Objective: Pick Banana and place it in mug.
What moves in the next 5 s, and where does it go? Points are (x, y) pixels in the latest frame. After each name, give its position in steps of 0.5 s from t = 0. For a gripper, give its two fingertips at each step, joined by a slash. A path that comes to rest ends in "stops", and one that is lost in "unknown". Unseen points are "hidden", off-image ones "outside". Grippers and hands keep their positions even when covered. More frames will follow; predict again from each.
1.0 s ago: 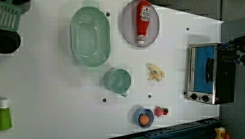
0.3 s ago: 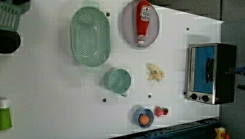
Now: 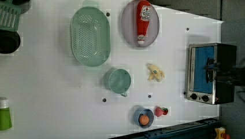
yellow plush peeled banana: (155, 73) (155, 73) (156, 73) (164, 72) (172, 72) (179, 72) (180, 70) (159, 76) (137, 77) (130, 69) (125, 61)
black robot gripper: (204, 67)/(208, 74) (165, 78)/(170, 78) (153, 78)/(158, 79) (161, 79)/(165, 80) (169, 79)/(172, 80) (176, 80)/(179, 81) (177, 80)/(180, 81) (156, 87)/(159, 88) (134, 87)/(137, 88) (129, 82)/(132, 83) (127, 78)/(132, 79)

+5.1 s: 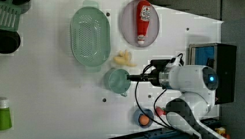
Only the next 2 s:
black robot gripper: (127, 77)/(132, 78) (173, 71)/(178, 72) (212, 66)/(216, 67) (231, 67)/(234, 68) (241, 67)/(244, 68)

